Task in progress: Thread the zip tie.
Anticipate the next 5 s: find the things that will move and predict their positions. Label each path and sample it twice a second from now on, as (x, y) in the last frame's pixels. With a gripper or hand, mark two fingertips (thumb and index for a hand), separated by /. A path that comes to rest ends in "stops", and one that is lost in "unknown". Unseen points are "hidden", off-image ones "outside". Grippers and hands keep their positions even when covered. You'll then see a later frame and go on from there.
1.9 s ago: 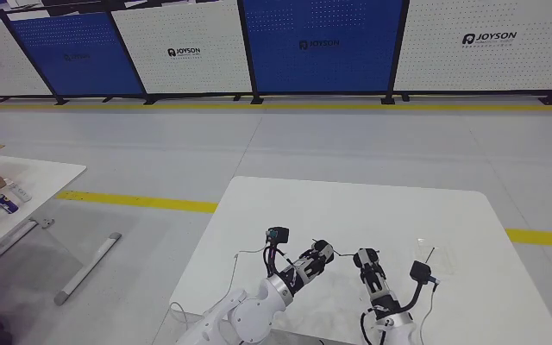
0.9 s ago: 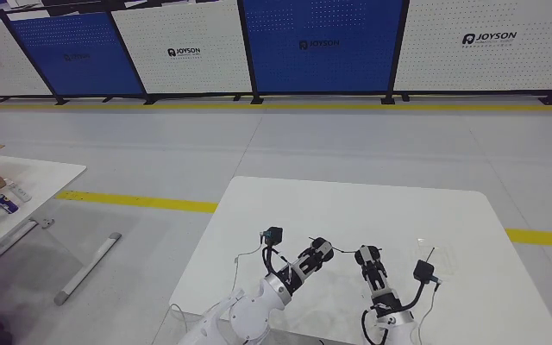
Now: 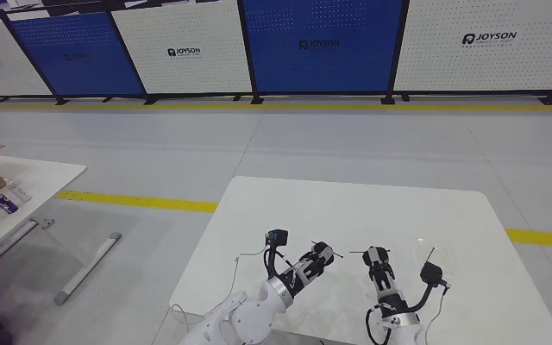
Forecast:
black zip tie: (370, 252) (367, 260) (363, 254) (363, 255) (361, 255) stops
robot's right gripper: (370, 246)/(370, 246) (367, 254)/(367, 254) (363, 249)/(363, 249) (365, 249)/(365, 250) (361, 249)/(361, 250) (359, 249)/(359, 250) (358, 248)/(358, 248) (356, 247)/(356, 247) (358, 247)/(358, 247) stops

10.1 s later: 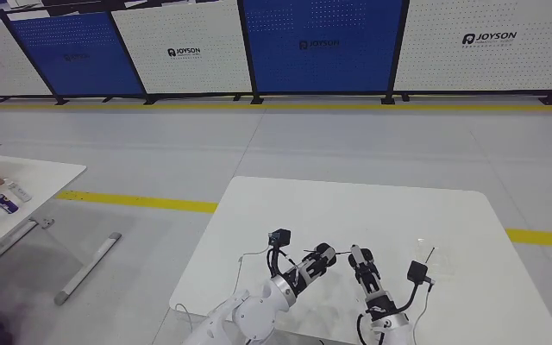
black zip tie: (323, 252) (323, 252) (324, 254) (324, 249) (324, 247) (325, 247) (322, 245) (317, 239) (318, 239) (321, 240) (324, 242)
black zip tie: (352, 252) (351, 251) (348, 252) (350, 251) (351, 251) (350, 252) (346, 248) (342, 241) (344, 240) (348, 240) (351, 241)
robot's left gripper: (334, 247)/(334, 247) (334, 247)/(334, 247) (336, 249)/(336, 249) (330, 248)/(339, 247) (330, 245)/(335, 244) (332, 246)/(333, 246) (331, 242)/(331, 242) stops
robot's right gripper: (353, 245)/(356, 250) (354, 247)/(354, 247) (352, 247)/(352, 247) (355, 247)/(355, 247) (357, 247)/(357, 247) (357, 247)/(357, 247) (354, 244)/(358, 253) (364, 248)/(367, 264) (353, 254)/(380, 261) (350, 255)/(384, 256) (346, 264)/(383, 257)

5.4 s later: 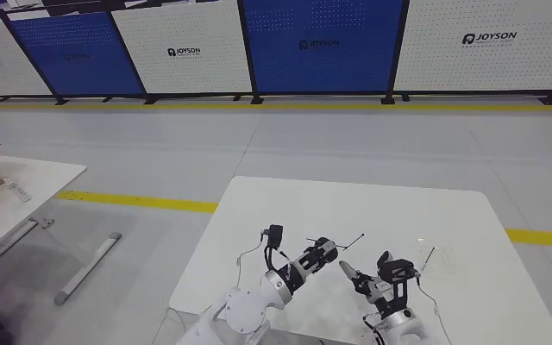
black zip tie: (353, 242) (354, 244) (356, 245) (356, 247) (355, 249) (355, 250) (355, 249) (355, 250) stops
robot's right gripper: (339, 263)/(382, 254) (336, 261)/(371, 250) (338, 256)/(355, 249) (338, 253)/(353, 247) (344, 249)/(345, 249) (345, 250)/(345, 250) (343, 251)/(344, 251) (338, 255)/(356, 248) (343, 250)/(350, 248) (346, 250)/(346, 250) (345, 250)/(345, 250)

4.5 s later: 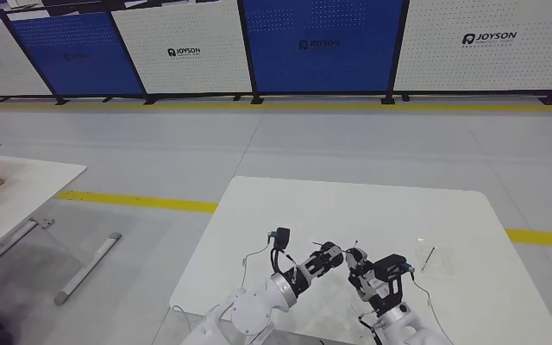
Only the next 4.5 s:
black zip tie: (332, 248) (333, 248) (331, 247) (330, 246) (331, 248) (324, 242) (315, 238) (302, 237) (293, 230) (292, 230)
black zip tie: (354, 251) (356, 254) (353, 256) (352, 256) (351, 257) (341, 251) (330, 247) (316, 245) (305, 237) (304, 237)
robot's left gripper: (340, 246)/(340, 245) (342, 246)/(342, 246) (341, 244)/(341, 244) (340, 244)/(341, 244) (342, 247)/(342, 247) (340, 245)/(340, 245) (322, 234)/(322, 234) (306, 233)/(307, 233) (297, 226)/(297, 226) (297, 227)/(298, 227)
robot's right gripper: (346, 250)/(346, 250) (345, 250)/(345, 250) (346, 251)/(346, 251) (346, 252)/(346, 252) (346, 252)/(347, 252) (345, 251)/(348, 251) (384, 257)/(416, 250) (432, 266)/(458, 267) (449, 253)/(478, 264) (464, 247)/(489, 264)

